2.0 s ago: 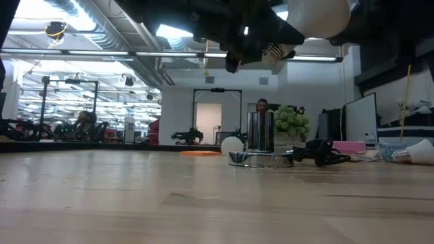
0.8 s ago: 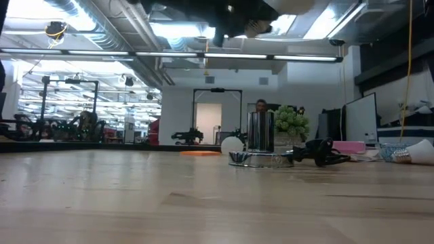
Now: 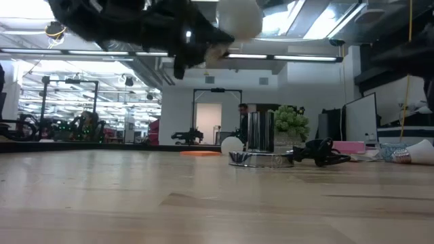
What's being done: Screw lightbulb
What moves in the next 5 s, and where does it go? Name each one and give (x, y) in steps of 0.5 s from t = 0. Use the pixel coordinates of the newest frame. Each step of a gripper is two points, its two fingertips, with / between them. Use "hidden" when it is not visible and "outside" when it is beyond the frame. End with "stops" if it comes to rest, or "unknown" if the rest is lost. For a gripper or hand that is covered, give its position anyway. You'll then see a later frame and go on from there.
white flood lightbulb: (234, 26) (258, 22) (261, 17) (262, 15) (261, 13) (258, 15) (254, 17) (255, 31) (254, 54) (250, 60) (251, 61)
robot's left gripper: (231, 51)/(234, 40) (262, 50)/(266, 38) (265, 44)/(269, 32) (267, 42)/(270, 29) (267, 39)/(271, 26) (268, 41)/(271, 29) (269, 49)/(272, 37) (268, 56)/(272, 46) (264, 91)/(269, 85) (263, 93)/(268, 87) (262, 96)/(267, 91)
robot's right gripper: (371, 63)/(371, 63) (353, 74)/(353, 74) outside (342, 23)/(341, 24) (315, 31)/(315, 31) (293, 23)/(293, 23) (272, 23)/(272, 24) (275, 40)/(275, 40) (271, 57)/(271, 57) (257, 62)/(257, 62) (258, 64)/(258, 64)

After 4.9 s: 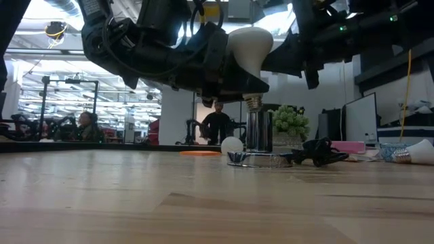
white flood lightbulb: (251, 61) (251, 63) (254, 66) (258, 69) (260, 71) stops
robot's left gripper: (262, 96)/(267, 91) (262, 98)/(267, 93) (274, 97)/(280, 93) (271, 96)/(277, 93) (265, 112)/(271, 110) (264, 113)/(270, 112) (264, 114)/(270, 113) (264, 114)/(269, 113) (264, 115)/(269, 113) (262, 117)/(271, 114) (261, 113)/(269, 109)
robot's right gripper: (258, 64)/(258, 64) (260, 58)/(260, 58) (259, 58)/(259, 58) (260, 63)/(260, 63) (261, 66)/(261, 66) (264, 45)/(264, 45) (264, 36)/(264, 37) (263, 53)/(263, 53) stops

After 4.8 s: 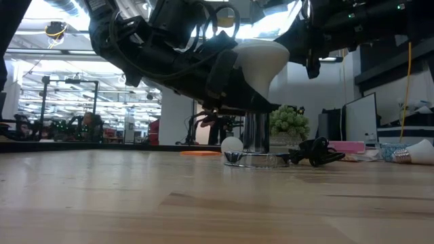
white flood lightbulb: (260, 73) (258, 73) (256, 73) (254, 73) (254, 73) (254, 73) (254, 73) (253, 73) (250, 73) stops
chrome lamp socket base: (256, 143) (255, 143) (255, 143) (254, 143) (253, 143) (252, 143) (252, 143) (251, 143) (250, 143) stops
robot's left gripper: (262, 115)/(270, 111) (258, 113)/(265, 109) (251, 102)/(257, 96) (238, 117)/(244, 113) (218, 86)/(221, 76) (229, 53)/(230, 38) (229, 54)/(231, 47) (226, 59)/(227, 58) (224, 63)/(224, 63) (223, 65)/(223, 65) (221, 68)/(221, 68)
robot's right gripper: (262, 56)/(262, 56) (262, 56)/(262, 56) (262, 56)/(262, 57) (262, 56)/(262, 57) (262, 56)/(262, 57) (262, 55)/(262, 56) (262, 54)/(262, 55) (262, 53)/(262, 54) (262, 53)/(262, 53) (262, 53)/(262, 53) (263, 44)/(263, 45)

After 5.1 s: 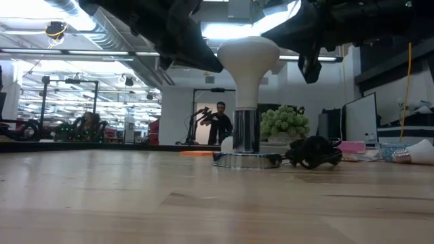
robot's left gripper: (221, 69)/(221, 68) (222, 71)/(222, 70) (215, 66)/(215, 66) (207, 37)/(207, 36) (218, 44)/(218, 44) (218, 52)/(218, 51) (218, 60)/(218, 60) (214, 61)/(214, 61) (220, 31)/(220, 31) (228, 43)/(228, 43) (223, 56)/(223, 55)

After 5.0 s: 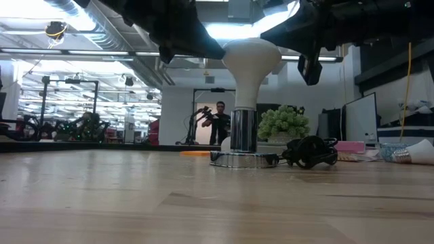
robot's left gripper: (223, 56)/(223, 55) (222, 41)/(222, 41) (235, 21)/(235, 20) (237, 31)/(237, 31) (236, 33)/(236, 33) (221, 25)/(221, 25) (223, 51)/(223, 50) (225, 52)/(225, 52) (220, 60)/(220, 60) stops
robot's right gripper: (262, 40)/(262, 40) (262, 40)/(262, 40) (262, 40)/(262, 41) (261, 41)/(261, 41) (260, 33)/(260, 33) (270, 53)/(270, 53) (270, 69)/(270, 69) (270, 67)/(270, 67) (270, 65)/(270, 66) (271, 63)/(271, 63) (276, 74)/(276, 75)

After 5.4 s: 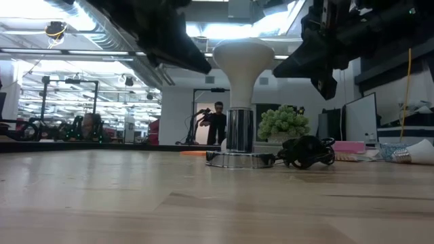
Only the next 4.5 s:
robot's left gripper: (209, 70)/(209, 70) (217, 45)/(217, 45) (222, 47)/(222, 47) (221, 48)/(221, 48) (221, 48)/(221, 48) (221, 48)/(221, 48) (219, 53)/(219, 52) (216, 57)/(216, 57) (213, 64)/(213, 64) (214, 72)/(214, 72)
robot's right gripper: (275, 75)/(275, 75) (274, 62)/(274, 62) (273, 57)/(273, 58) (274, 56)/(274, 56) (273, 59)/(273, 59) (267, 61)/(267, 61) (267, 58)/(267, 59) (271, 55)/(271, 55) stops

